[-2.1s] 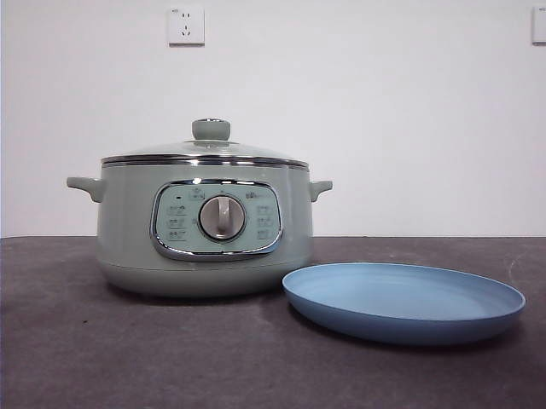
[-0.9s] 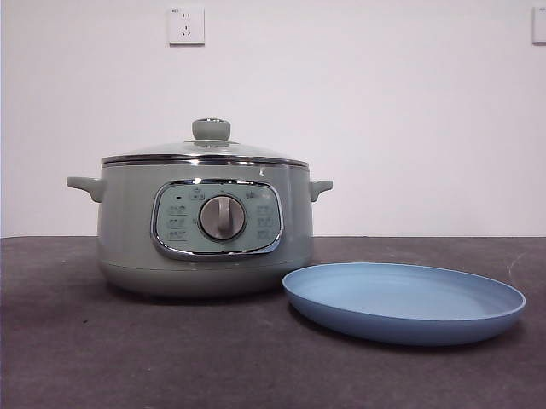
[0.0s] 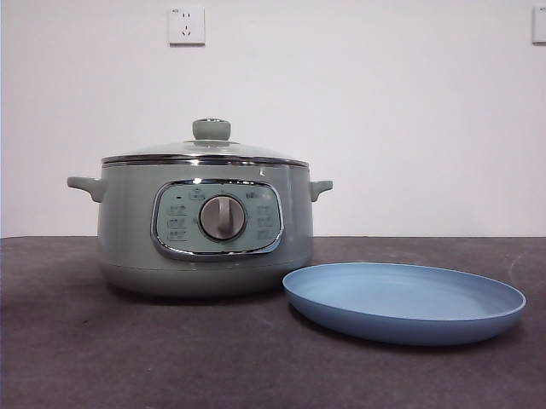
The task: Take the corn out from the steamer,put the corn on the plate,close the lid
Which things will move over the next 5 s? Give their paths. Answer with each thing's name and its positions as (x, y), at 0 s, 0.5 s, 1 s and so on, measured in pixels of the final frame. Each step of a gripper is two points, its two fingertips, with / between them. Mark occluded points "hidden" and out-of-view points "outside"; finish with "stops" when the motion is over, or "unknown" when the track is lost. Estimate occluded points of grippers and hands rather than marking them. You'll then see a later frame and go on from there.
glass steamer lid with green knob: (206, 148) (206, 148) (206, 148) (206, 148) (206, 148) (206, 148) (202, 143) (191, 96) (183, 41) hidden hidden
left gripper: outside outside (154, 48)/(202, 12) (178, 96)/(228, 78) (192, 137)/(243, 132) (195, 138)/(241, 139) (194, 130)/(234, 130) (185, 77)/(225, 76) (177, 20)/(218, 19) outside outside
right gripper: outside outside outside outside outside outside outside outside (403, 0)/(447, 30) (280, 26)/(340, 76) (203, 112)/(272, 142)

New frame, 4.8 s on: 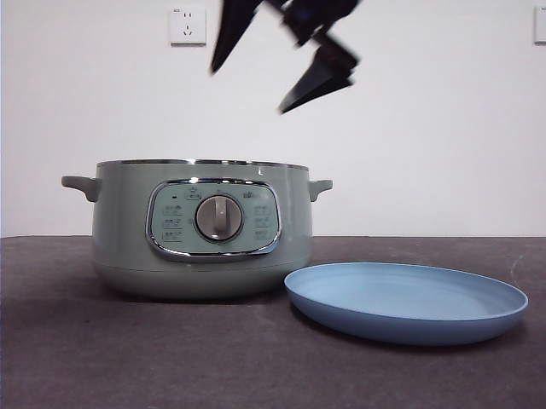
glass steamer lid with green knob: hidden hidden hidden hidden hidden hidden hidden hidden (128, 1) (169, 50) (201, 109)
yellow corn cob: hidden hidden hidden (258, 16) (368, 1) (397, 151) (405, 249) (412, 289) stops
left gripper: outside outside outside outside outside outside outside outside outside (169, 28)/(211, 26) (194, 88)/(236, 88)
right gripper: (212, 72)/(280, 112) (187, 181)/(260, 195) (187, 233)/(240, 233) (225, 26)/(276, 21) (339, 2)/(384, 0) (354, 152)/(402, 140) (362, 243)/(406, 232) (357, 272)/(418, 272) (372, 116)/(451, 142) outside outside

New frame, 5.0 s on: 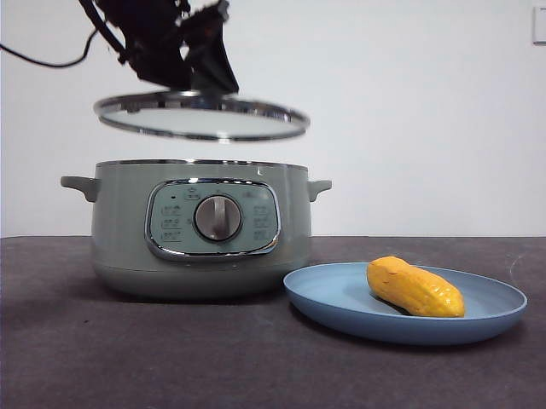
glass steamer lid with green knob: (202, 112) (202, 142) (203, 145) stops
left gripper: (195, 90)/(237, 91) (195, 126)/(236, 129) (196, 130)/(237, 133) (197, 134)/(238, 135) (197, 137)/(237, 138) (196, 138)/(238, 139) (189, 131)/(238, 130) (183, 100)/(226, 89) outside outside outside

